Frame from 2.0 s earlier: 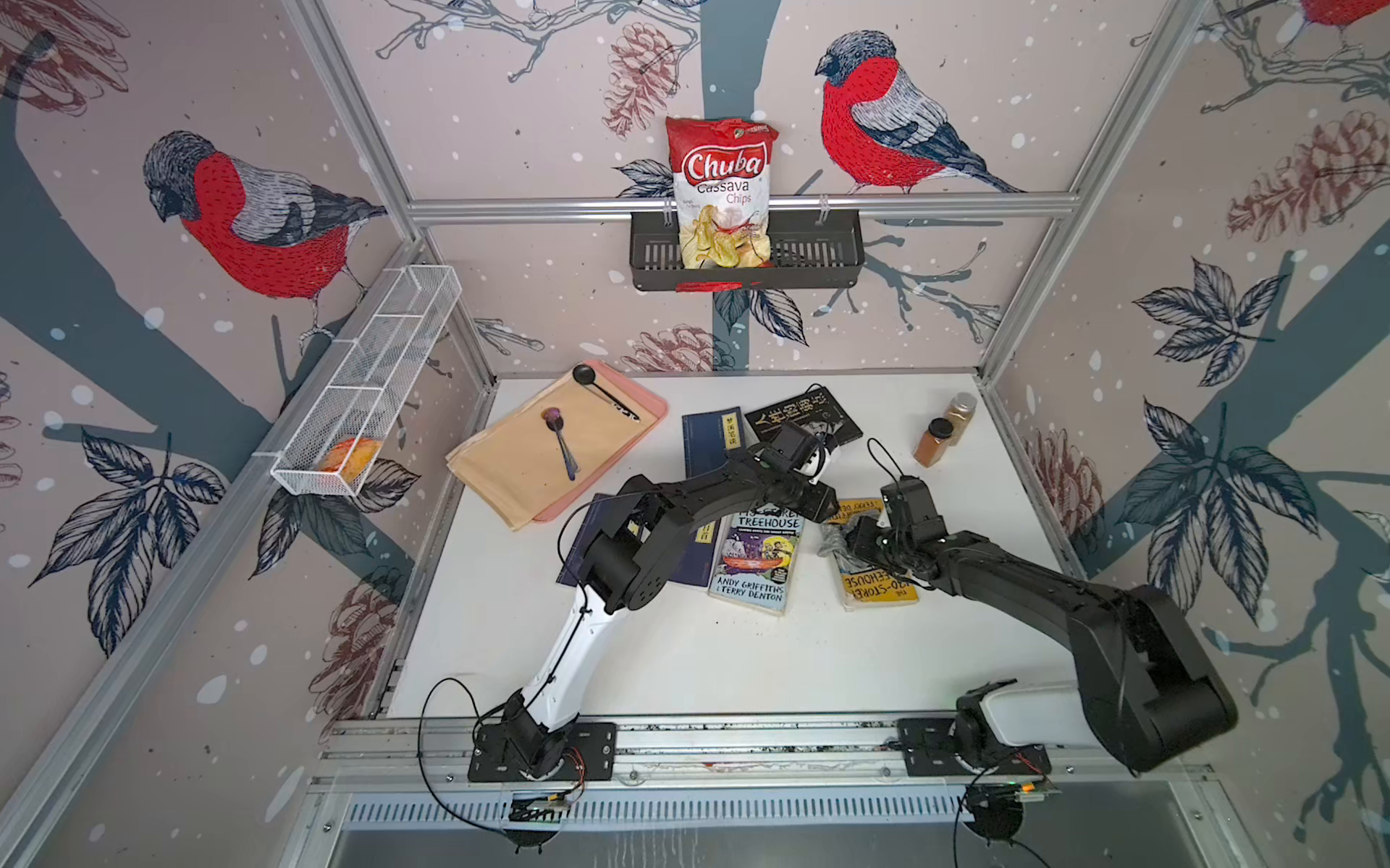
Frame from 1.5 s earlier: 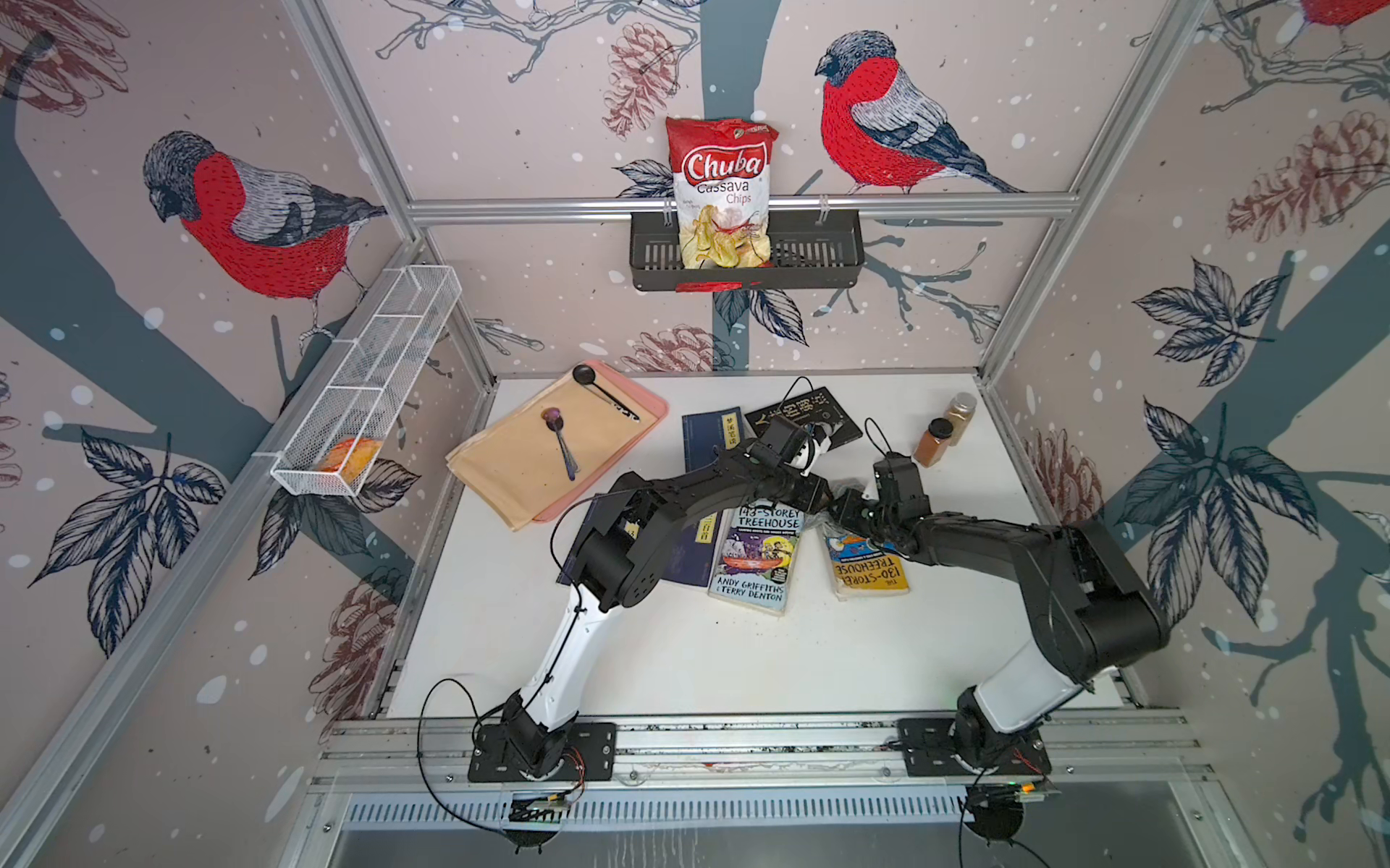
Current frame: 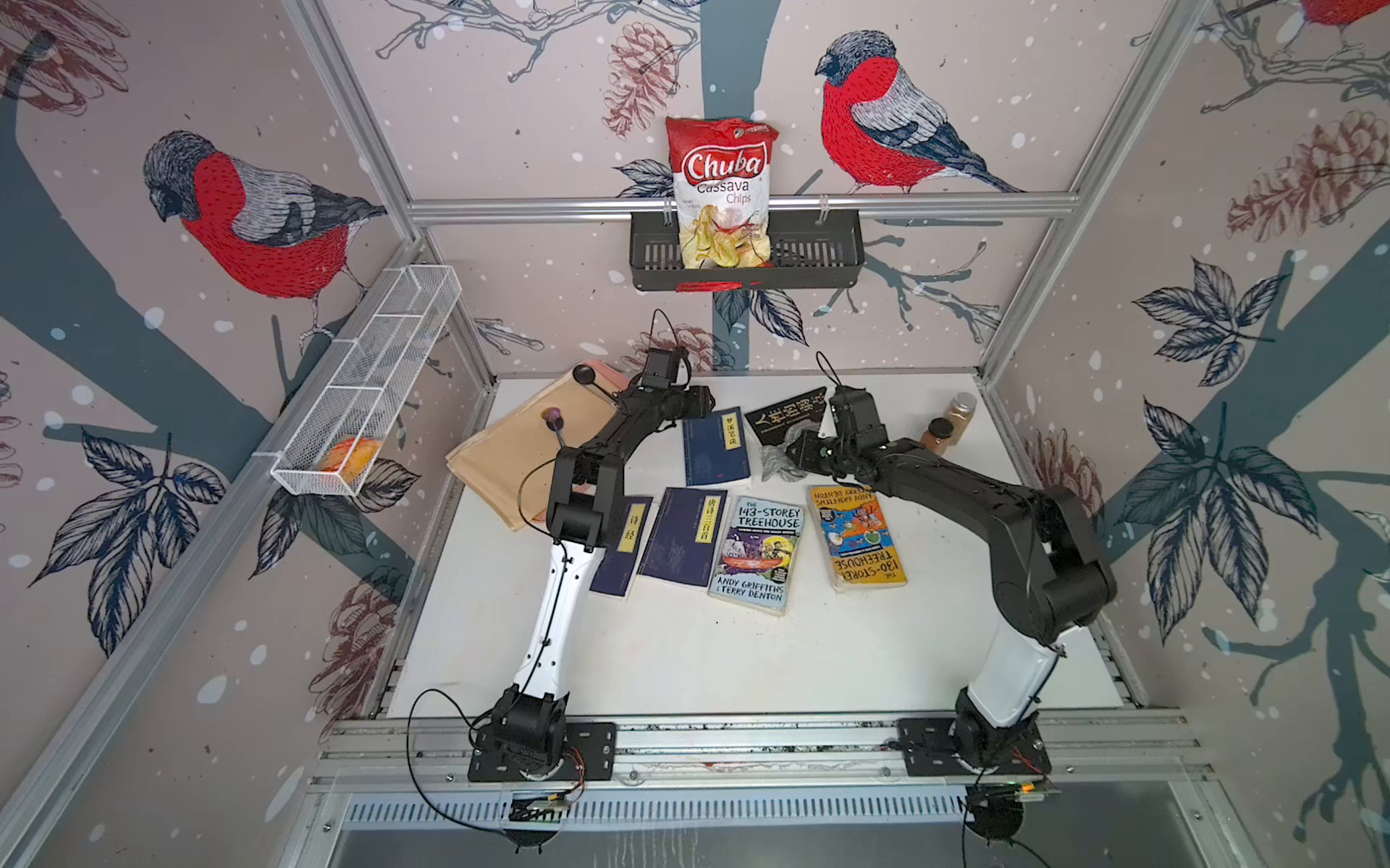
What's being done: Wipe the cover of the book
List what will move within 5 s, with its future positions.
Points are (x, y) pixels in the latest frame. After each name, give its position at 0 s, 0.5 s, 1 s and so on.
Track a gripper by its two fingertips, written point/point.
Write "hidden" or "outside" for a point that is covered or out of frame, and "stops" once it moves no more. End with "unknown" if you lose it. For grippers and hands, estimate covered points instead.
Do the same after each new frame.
grey cloth: (786, 454) (773, 456) (759, 457) (763, 481) (770, 486) (761, 504) (748, 494) (754, 495) (760, 487) (760, 478) (748, 474)
blue book with yellow label: (715, 445) (719, 451) (734, 474) (737, 484) stops
navy book with yellow label: (684, 536) (684, 536) (684, 559) (681, 573) stops
light blue Treehouse book: (756, 553) (756, 553) (763, 570) (771, 585) stops
robot's left gripper: (689, 402)/(713, 400) (707, 413)/(724, 411) (724, 436)/(740, 437) (725, 447)/(745, 449) (718, 442)/(725, 443) (715, 464)/(717, 464) stops
robot's right gripper: (788, 450)/(794, 451) (778, 450)/(784, 451) (763, 449)/(770, 450) (766, 495)/(772, 495) (776, 478)/(782, 478) (762, 491)/(767, 491) (755, 499)/(760, 499) (748, 475)/(753, 475) (770, 499)/(775, 500) (756, 458)/(760, 458) (772, 499)/(777, 499)

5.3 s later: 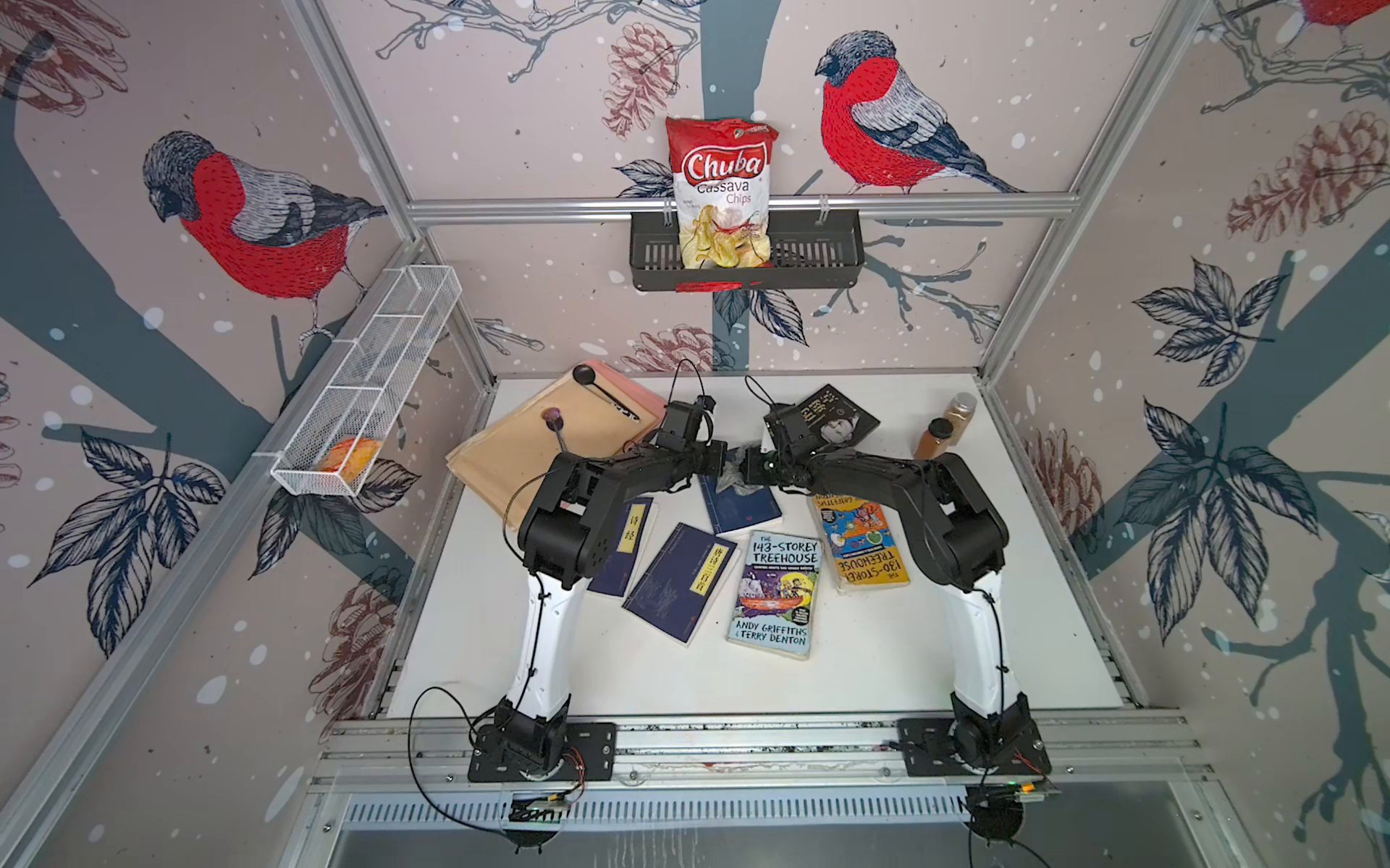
grey cloth: (736, 473) (736, 484) (730, 481) (729, 496) (726, 501) (716, 495) (707, 495) (705, 499) (715, 501) (715, 484) (719, 473)
robot's right gripper: (742, 472)/(745, 472) (743, 485)/(747, 485) (730, 488)/(733, 489) (741, 512)/(744, 512) (722, 484)/(725, 484) (723, 508)/(726, 508) (720, 511)/(723, 511) (709, 496)/(711, 496) (719, 504)/(721, 505) (719, 483)/(722, 484) (729, 494)/(732, 494)

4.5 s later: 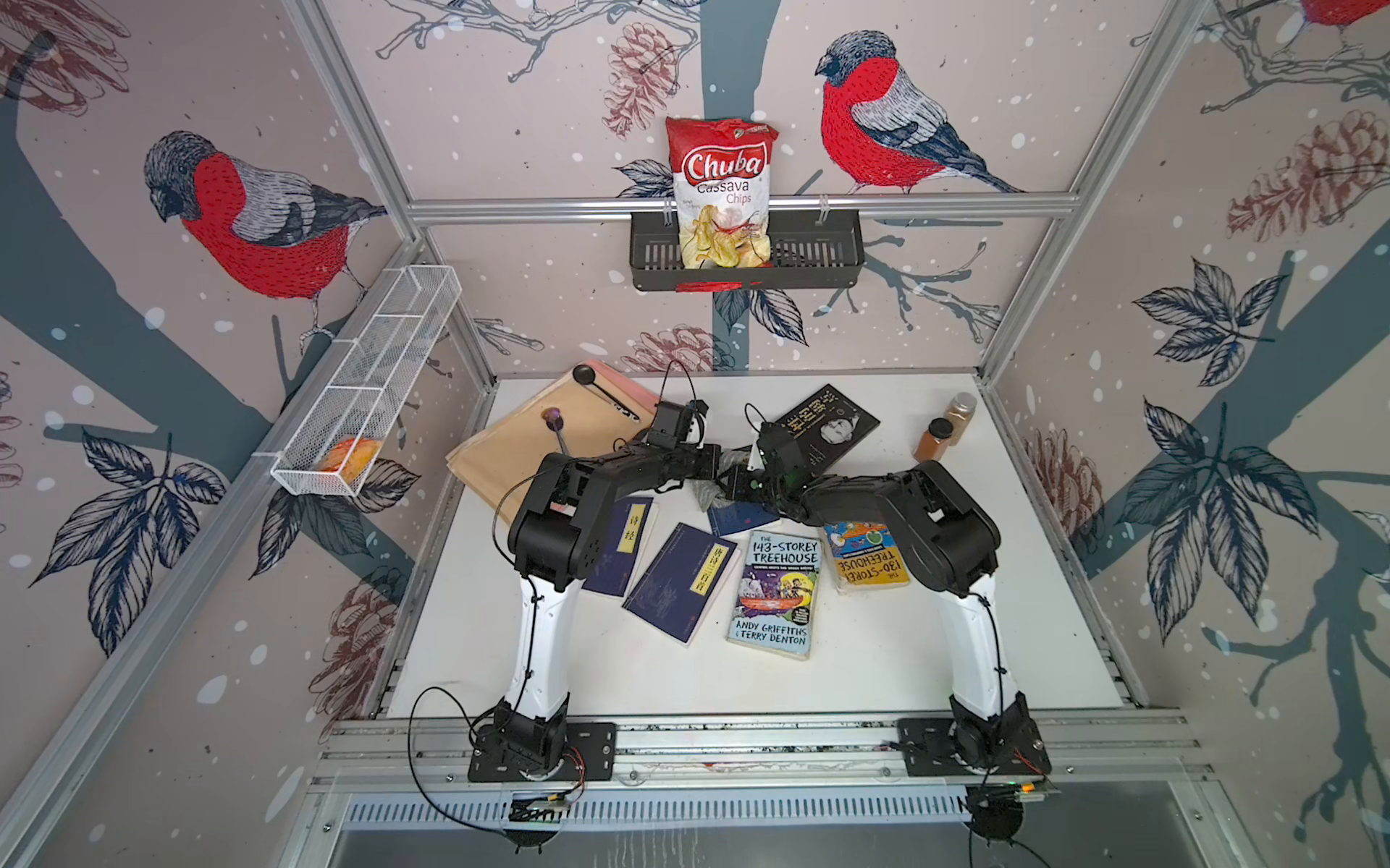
robot's right gripper: (719, 483)/(722, 484) (729, 494)/(732, 494) (721, 468)/(723, 468) (740, 493)/(742, 493) (722, 458)/(725, 458) (724, 467)/(727, 467) (735, 488)/(737, 488) (724, 478)/(729, 478) (721, 494)/(739, 492) (720, 484)/(745, 481) (753, 471)/(777, 470)

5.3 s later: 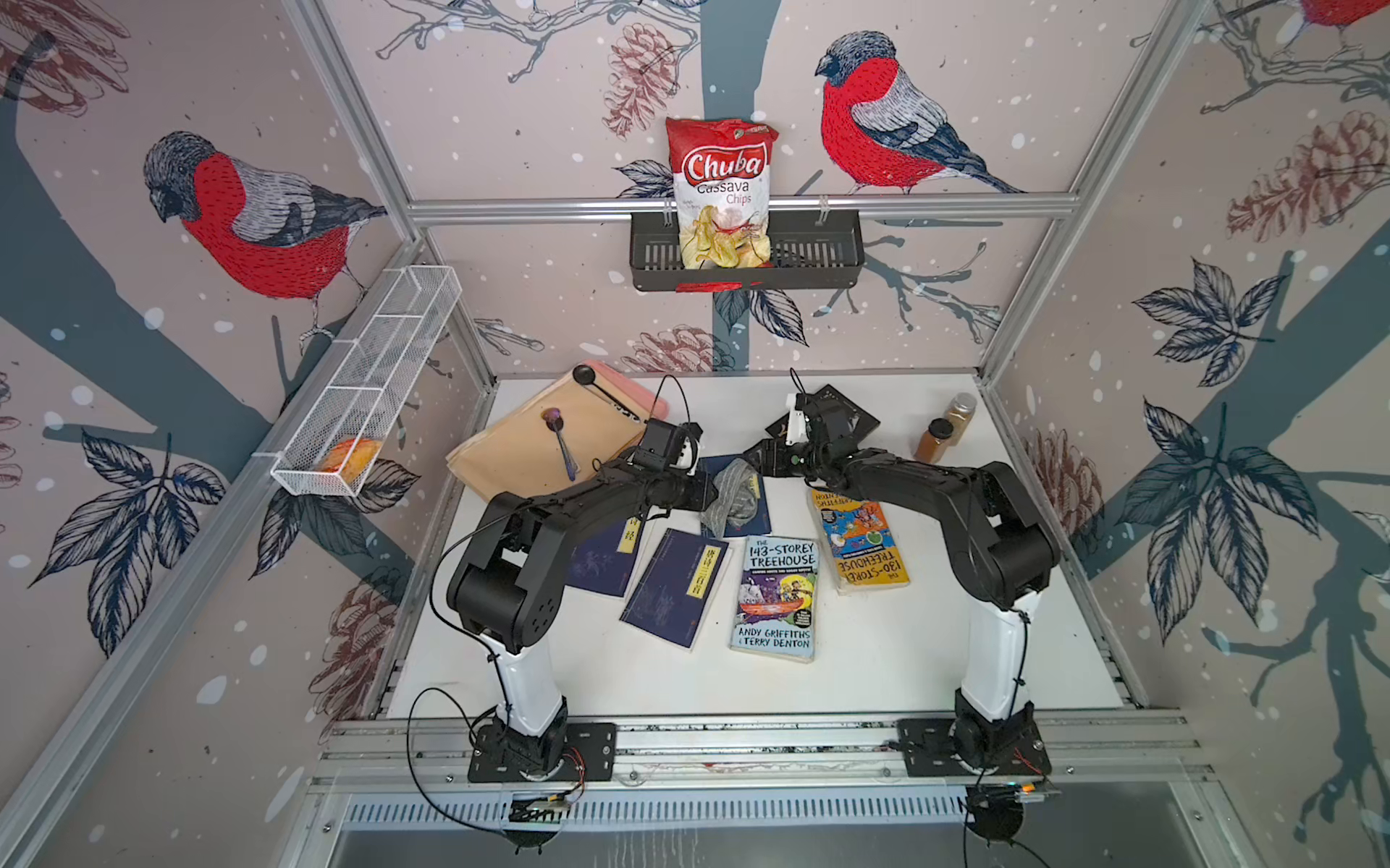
robot's left gripper: (705, 492)/(717, 493) (721, 509)/(721, 509) (733, 472)/(734, 472) (732, 471)/(733, 471) (725, 457)/(738, 456) (706, 451)/(722, 450) (692, 464)/(717, 463) (716, 473)/(738, 472) (724, 483)/(746, 483) stops
robot's right gripper: (744, 455)/(763, 456) (737, 480)/(741, 479) (745, 481)/(748, 481) (732, 505)/(735, 505) (737, 498)/(739, 498) (737, 498)/(739, 498) (738, 497)/(740, 497) (738, 495)/(741, 495) (739, 494)/(741, 494) (737, 494)/(746, 495) (758, 492)/(771, 493)

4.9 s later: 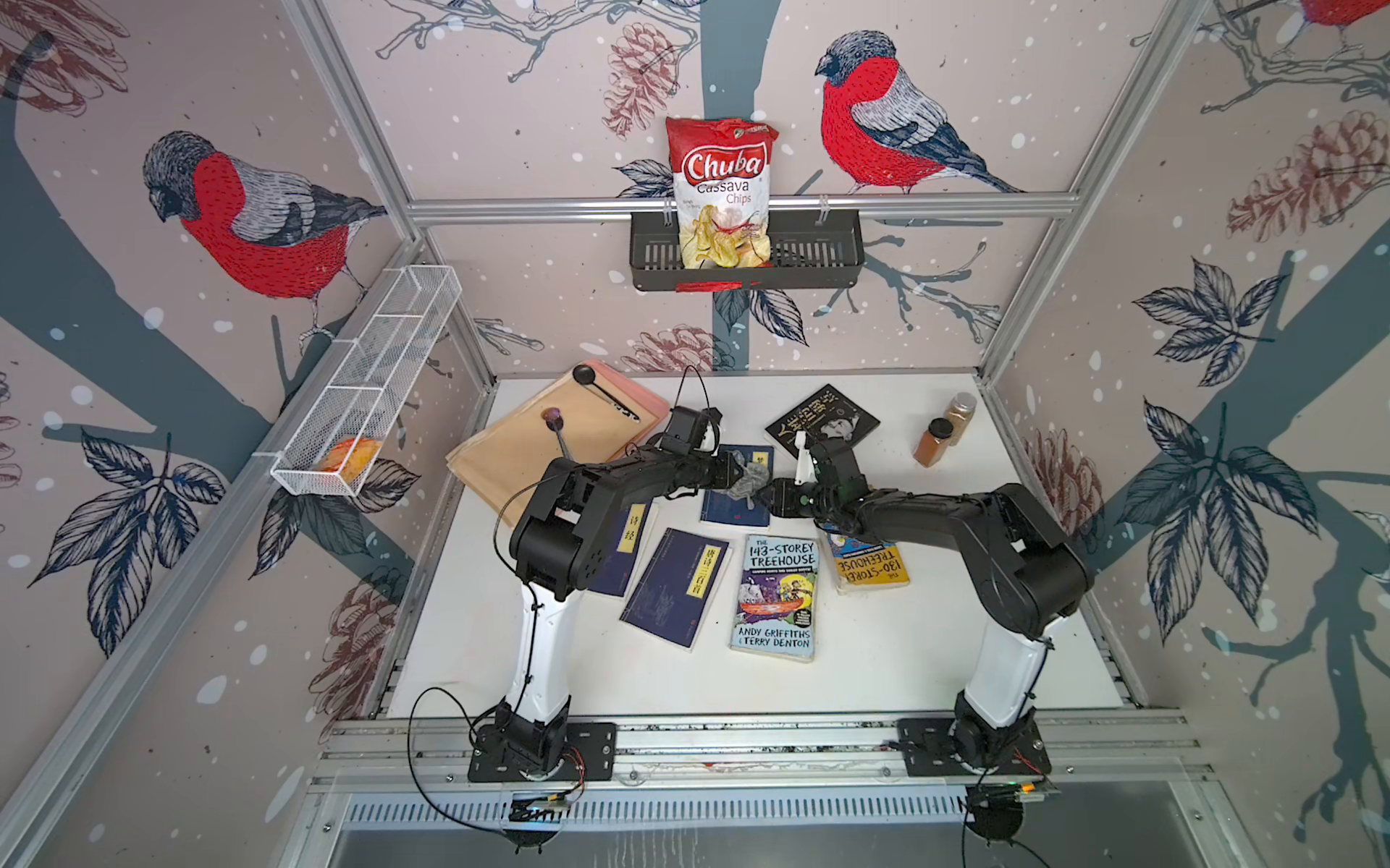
grey cloth: (749, 482) (732, 477) (726, 471) (727, 471) (725, 486) (736, 473) stops
robot's left gripper: (730, 475)/(741, 475) (724, 476)/(726, 476) (717, 461)/(719, 461) (717, 450)/(718, 450) (713, 490)/(714, 491) (726, 470)/(727, 471) (720, 460)/(722, 461) (714, 460)/(716, 460) (712, 453)/(714, 454) (717, 468)/(718, 469) (717, 479)/(719, 479)

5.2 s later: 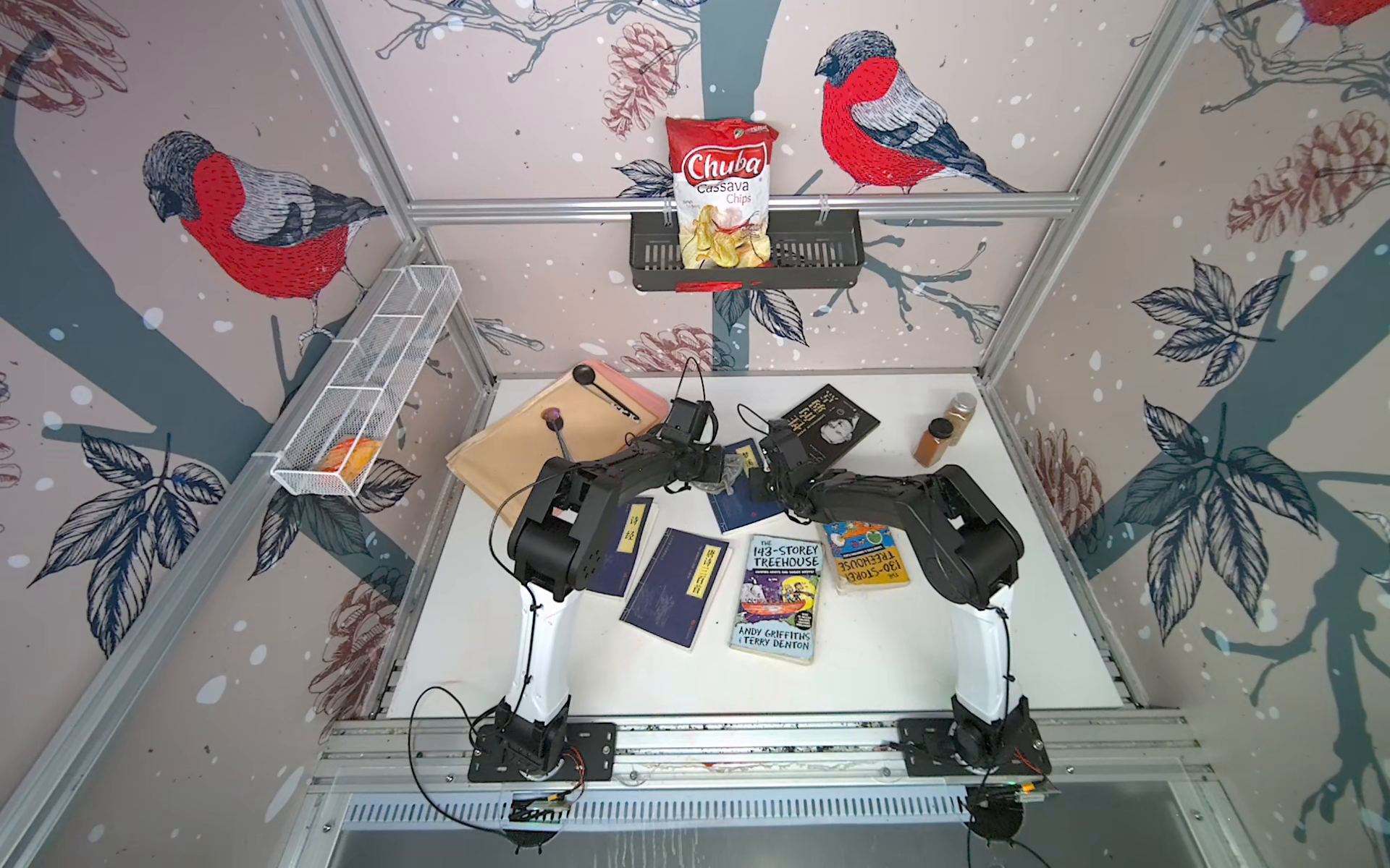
grey cloth: (723, 471) (712, 464) (717, 460) (731, 469) (728, 488) (731, 495) (710, 463) (708, 446) (712, 463) stops
blue book with yellow label: (743, 484) (743, 484) (743, 482) (738, 480) (738, 484) (738, 485) (734, 475) (732, 472) (722, 476) (712, 481) (712, 487)
robot's left gripper: (712, 465)/(714, 465) (701, 457)/(703, 457) (707, 453)/(708, 453) (718, 472)/(719, 472) (724, 489)/(725, 489) (731, 493)/(733, 493) (694, 459)/(696, 459) (695, 439)/(696, 439) (706, 460)/(707, 461) (697, 460)/(698, 461) (693, 460)/(705, 462)
robot's right gripper: (760, 480)/(760, 480) (754, 481)/(767, 480) (765, 486)/(774, 485) (763, 479)/(764, 479) (762, 478)/(763, 478) (762, 477)/(764, 477) (762, 477)/(763, 477) (762, 479)/(763, 479) (757, 480)/(758, 480) (736, 495)/(742, 494) (798, 466)/(818, 468)

